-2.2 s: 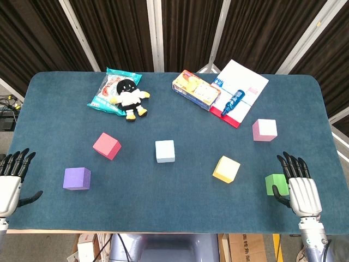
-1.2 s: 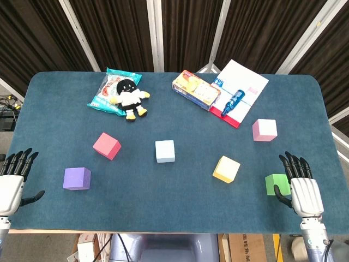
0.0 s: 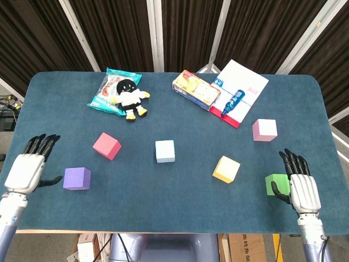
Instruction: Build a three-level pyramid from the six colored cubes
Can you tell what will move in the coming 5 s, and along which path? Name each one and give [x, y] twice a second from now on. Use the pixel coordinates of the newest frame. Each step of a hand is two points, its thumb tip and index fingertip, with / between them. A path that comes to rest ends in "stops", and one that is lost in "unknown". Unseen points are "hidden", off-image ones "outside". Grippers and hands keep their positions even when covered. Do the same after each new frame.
light blue cube: [165, 151] [165, 151] [165, 151] [165, 151] [165, 151] [166, 151] [168, 147] [170, 144] [171, 144] [169, 143] [167, 143]
left robot hand: [62, 177]/[59, 136] [89, 160]/[94, 120] [121, 159]/[130, 121] [146, 158]/[153, 126] [158, 163]/[166, 131] [162, 160]/[171, 133] [164, 156]/[172, 129] [166, 153]/[176, 127] [167, 153]/[177, 126] [165, 152]/[175, 126] [163, 153]/[173, 126]

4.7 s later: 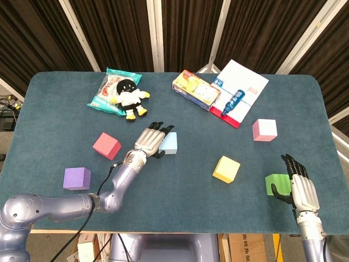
yellow cube: [226, 169] [226, 169] [226, 169] [226, 169] [226, 169] [226, 169] [226, 169] [225, 169] [222, 155] [212, 144] [199, 143]
left robot hand: [164, 152]/[174, 126] [162, 154]/[172, 126] [155, 147]/[165, 112] [116, 143]/[118, 102] [88, 149]/[84, 106] [77, 152]/[69, 107] [78, 151]/[70, 107] [78, 151]/[69, 106] [78, 151]/[70, 106] [78, 150]/[70, 105] [75, 147]/[66, 104]
right robot hand: [273, 184]/[281, 156] [273, 184]/[282, 156] [274, 184]/[283, 156] [268, 184]/[275, 155] [244, 184]/[248, 154] [228, 183]/[230, 153] [224, 181]/[227, 152] [224, 179]/[227, 150] [224, 166]/[223, 136] [214, 154]/[207, 127] [203, 152]/[192, 126]

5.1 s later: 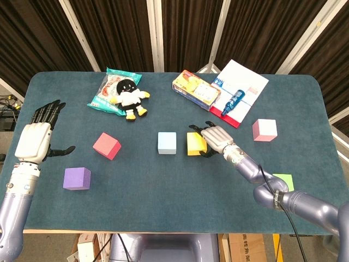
yellow cube: [197, 144] [190, 141] [187, 141] stops
left robot hand: [75, 147]/[65, 103] [73, 146]/[63, 102] [72, 145]/[62, 102] [71, 145]/[61, 101] [70, 144]/[59, 101] [70, 144]/[59, 100] [70, 144]/[59, 100] [70, 144]/[58, 99] [71, 144]/[59, 99] stops
right robot hand: [200, 152]/[189, 126] [194, 148]/[183, 123] [190, 148]/[179, 123] [190, 149]/[179, 124] [189, 151]/[178, 126] [189, 151]/[179, 127] [189, 152]/[179, 127] [189, 154]/[179, 128] [197, 156]/[186, 128] [210, 161]/[201, 134] [212, 167]/[203, 141]

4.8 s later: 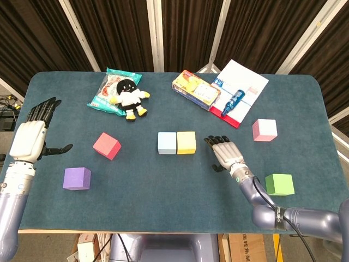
right robot hand: [213, 165]/[204, 139] [210, 169]/[202, 144] [208, 171]/[200, 145] [207, 172]/[198, 146] [206, 174]/[197, 148] [204, 175]/[196, 150] [206, 171]/[199, 146] [206, 169]/[199, 143] [202, 168]/[195, 142] [204, 166]/[197, 139] [222, 161]/[218, 133]

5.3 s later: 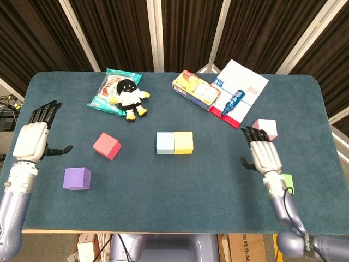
red cube: [107, 146] [107, 146] [107, 146] [107, 146] [107, 147] [109, 147] [115, 144] [126, 143] [134, 142] [139, 142] [143, 142]
left robot hand: [73, 146]/[62, 103] [75, 151]/[68, 110] [79, 154]/[84, 117] [90, 153]/[104, 121] [101, 155]/[117, 124] [106, 156]/[117, 123] [114, 152]/[115, 118] [126, 151]/[126, 117] [135, 150]/[136, 116] [139, 150]/[142, 115] [143, 150]/[146, 114]
right robot hand: [242, 158]/[241, 128] [260, 159]/[265, 128] [258, 158]/[264, 127] [259, 157]/[265, 125] [259, 155]/[266, 124] stops

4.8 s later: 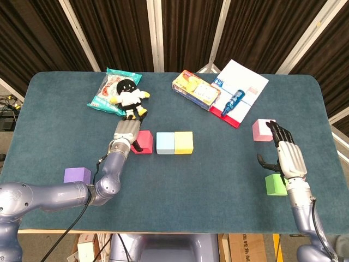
left robot hand: [142, 150]/[146, 114] [144, 150]/[146, 115] [145, 150]/[147, 116] [146, 150]/[148, 117] [147, 151]/[149, 117] [148, 152]/[151, 118] [147, 153]/[151, 120] [139, 152]/[143, 117] [124, 147]/[129, 113] [127, 144]/[131, 110] [133, 144]/[140, 111]

